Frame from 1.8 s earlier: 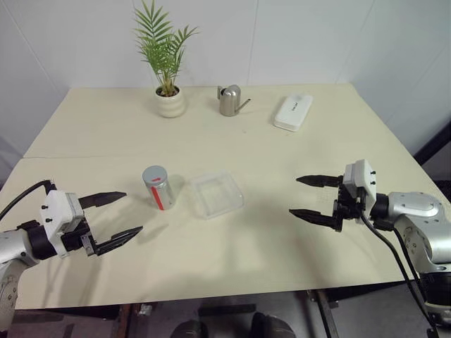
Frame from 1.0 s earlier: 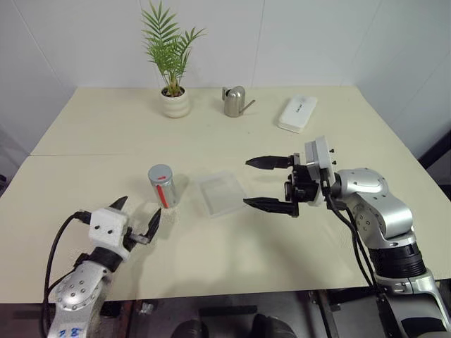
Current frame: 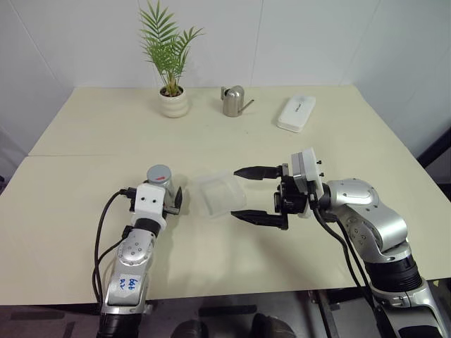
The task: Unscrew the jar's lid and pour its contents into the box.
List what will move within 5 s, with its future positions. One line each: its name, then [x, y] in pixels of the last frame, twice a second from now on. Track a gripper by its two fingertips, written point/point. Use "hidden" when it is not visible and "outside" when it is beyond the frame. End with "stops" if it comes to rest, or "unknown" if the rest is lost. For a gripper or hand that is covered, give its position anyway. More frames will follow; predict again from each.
silver jar with red stripe: [162, 189] [173, 187] [183, 186] [198, 191] [209, 198] [211, 197] [202, 194] [202, 186] [205, 188] [205, 185] [204, 183]
gray lid with red arrow: [158, 175] [169, 173] [180, 170] [195, 175] [206, 182] [209, 181] [200, 179] [200, 168] [204, 171] [203, 168] [202, 166]
left gripper: [149, 180]/[180, 186] [166, 176]/[188, 188] [183, 173]/[197, 190] [197, 179]/[210, 198] [210, 186]/[222, 205] [214, 186]/[225, 207] [205, 183]/[216, 204] [204, 174]/[216, 194] [208, 176]/[219, 195] [206, 174]/[218, 193] [206, 172]/[218, 191]
right gripper: [233, 173]/[230, 213] [215, 159]/[208, 196] [197, 145]/[185, 180] [193, 155]/[184, 186] [193, 163]/[189, 190] [204, 153]/[208, 184] [216, 131]/[220, 167] [186, 138]/[180, 175] [195, 126]/[190, 160] [189, 142]/[184, 178] [190, 144]/[185, 180]

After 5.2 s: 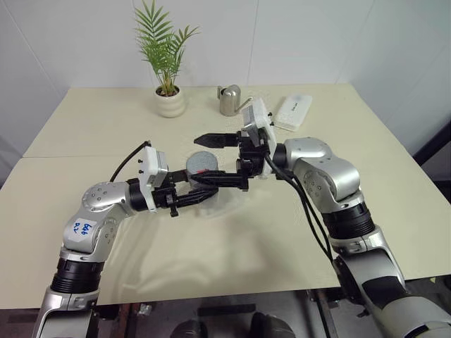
gray lid with red arrow: [202, 165] [199, 165] [201, 168] [203, 168] [200, 169] [199, 170] [202, 171] [202, 170] [201, 171] [201, 172] [217, 175]
right gripper: [193, 141]/[188, 176] [246, 130]/[241, 158] [197, 141]/[194, 177] [182, 141]/[175, 177] [229, 124]/[221, 155] [216, 132]/[212, 168] [186, 146]/[180, 184] [197, 145]/[193, 180] [216, 140]/[216, 173] [205, 140]/[204, 175] [208, 156]/[202, 186]

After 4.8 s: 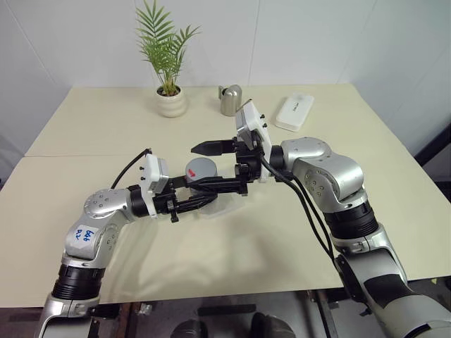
silver jar with red stripe: [204, 188] [200, 186] [197, 184] [193, 174] [188, 158] [201, 146] [212, 148] [209, 146] [150, 147] [118, 162] [106, 172]
gray lid with red arrow: [201, 172] [242, 180] [282, 188] [300, 194] [302, 199] stops
left gripper: [204, 178]/[218, 196] [201, 176]/[215, 193] [197, 175]/[212, 190] [193, 164]/[207, 180] [189, 149]/[202, 164] [200, 138]/[212, 142] [212, 144]/[225, 143] [209, 142]/[221, 142] [140, 141]/[159, 147] [107, 159]/[133, 162] [86, 183]/[117, 187]
right gripper: [190, 151]/[186, 184] [234, 164]/[227, 187] [278, 177]/[268, 190] [293, 176]/[282, 192] [288, 165]/[280, 193] [281, 163]/[271, 192] [278, 162]/[265, 188] [279, 165]/[265, 190] [280, 165]/[267, 191] [280, 165]/[267, 192] [277, 167]/[266, 196]

